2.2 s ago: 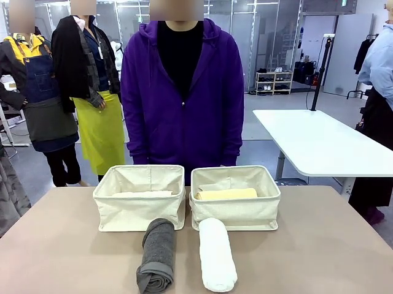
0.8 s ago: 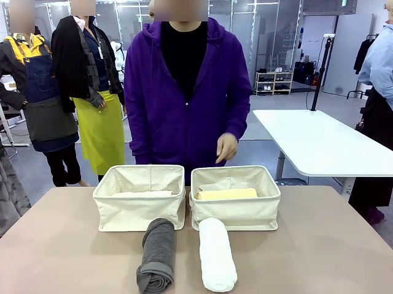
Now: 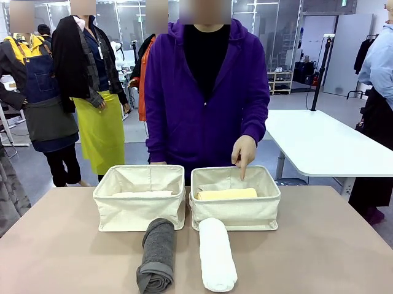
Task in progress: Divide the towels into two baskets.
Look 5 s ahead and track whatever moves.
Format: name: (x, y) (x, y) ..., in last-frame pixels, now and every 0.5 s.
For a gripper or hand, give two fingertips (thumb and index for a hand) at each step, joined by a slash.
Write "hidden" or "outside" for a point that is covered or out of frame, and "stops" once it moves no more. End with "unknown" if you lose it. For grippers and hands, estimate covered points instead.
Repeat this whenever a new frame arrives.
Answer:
rolled white towel: (217, 255) (217, 255) (217, 255) (217, 255) (217, 255) (217, 255) (217, 255) (219, 253) (220, 252) (225, 243) (241, 225)
hand on the left: (166, 180)/(162, 189) (162, 181)/(158, 190) (152, 181)/(149, 190) outside outside outside outside outside outside outside outside
hand on the right: (233, 164)/(242, 180) (232, 160)/(240, 177) (225, 161)/(234, 177) (223, 160)/(232, 176) stops
robot's right gripper: outside outside (343, 231)/(336, 212) (268, 234)/(245, 222) (239, 241)/(212, 235) (234, 244)/(204, 244) (231, 249)/(202, 250) (224, 260)/(205, 261) (222, 258)/(208, 259) (228, 246)/(216, 251) (246, 225)/(237, 233)

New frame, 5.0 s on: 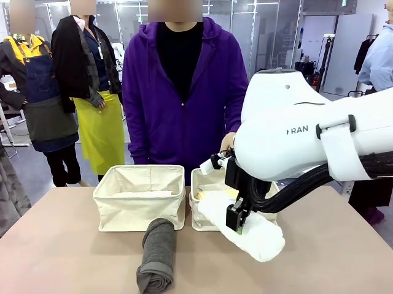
rolled white towel: (241, 225) (240, 221) (242, 185) (235, 176) (236, 184) (237, 187) (237, 188) (237, 188) (236, 192) (234, 202) (233, 206)
hand on the right: (222, 160)/(231, 176) (222, 159)/(231, 175) (221, 157)/(230, 169) (219, 153)/(222, 159) outside outside outside outside outside (223, 181)/(227, 190) (223, 181)/(226, 190)
robot's right gripper: (246, 225)/(237, 233) (245, 224)/(237, 233) (247, 175)/(249, 185) (239, 171)/(240, 181) (239, 177)/(241, 191) (237, 175)/(240, 193) (237, 170)/(240, 191) (236, 173)/(240, 193) (236, 173)/(240, 193) (242, 161)/(245, 182) (289, 166)/(284, 183)

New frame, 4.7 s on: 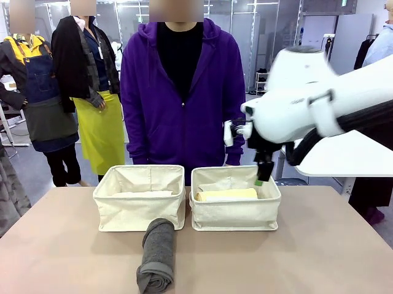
hand on the left: outside outside outside outside outside (165, 181)/(161, 191) (167, 180)/(163, 190) (160, 180)/(157, 189) (153, 181)/(150, 190) stops
hand on the right: (223, 181)/(227, 190) (222, 181)/(226, 190) (223, 178)/(227, 187) (224, 174)/(228, 183) (226, 164)/(232, 176) (227, 154)/(236, 169) (227, 154)/(235, 171) (224, 155)/(233, 171) stops
robot's left gripper: outside outside outside outside outside outside outside outside (33, 199)/(33, 209) (96, 213)/(80, 220) (129, 229)/(106, 232)
robot's right gripper: (254, 161)/(255, 182) (321, 176)/(315, 187) outside outside outside stops

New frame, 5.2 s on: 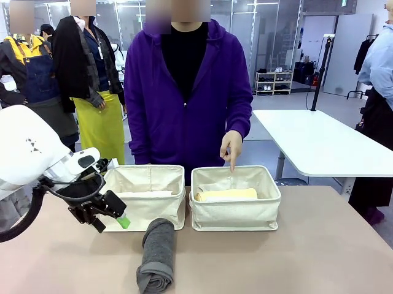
rolled dark gray towel: (157, 256) (157, 256) (157, 256) (157, 256) (157, 256) (157, 256) (159, 255) (159, 252) (167, 221) (187, 190) (214, 178)
robot's left gripper: (127, 228)/(104, 231) (126, 226)/(103, 230) (149, 233)/(124, 237) (169, 236)/(142, 242) (171, 244)/(141, 251) (173, 249)/(143, 256) (171, 255)/(154, 259) (172, 254)/(159, 256) (173, 230)/(159, 227) (192, 197)/(184, 188) (220, 184)/(214, 175)

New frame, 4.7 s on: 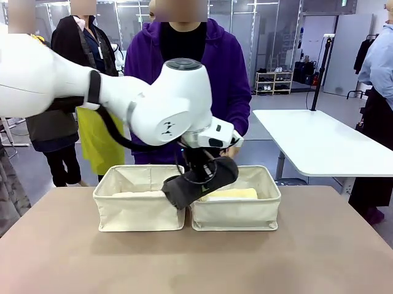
rolled dark gray towel: (201, 182) (223, 176) (235, 178) (231, 176) (228, 182) (229, 185) stops
hand on the right: (220, 155)/(230, 171) (220, 154)/(230, 171) (222, 151)/(227, 160) outside outside outside outside outside outside (217, 183)/(221, 192) (217, 183)/(220, 192)
robot's left gripper: (204, 189)/(197, 180) (226, 183)/(221, 173) (236, 184)/(234, 174) (233, 183)/(229, 169) (233, 184)/(228, 165) (233, 183)/(228, 164) (233, 183)/(228, 164) (233, 183)/(228, 164) (234, 181)/(228, 162) (235, 154)/(222, 141) (181, 151)/(167, 150)

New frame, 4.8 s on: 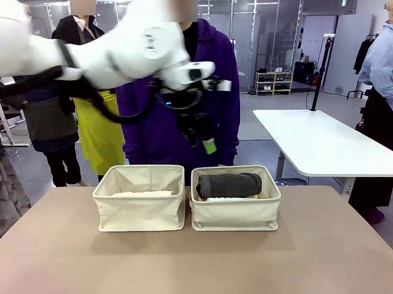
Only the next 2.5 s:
robot's left gripper: (211, 151)/(195, 145) (129, 152)/(118, 157) (63, 164)/(52, 175) outside outside outside

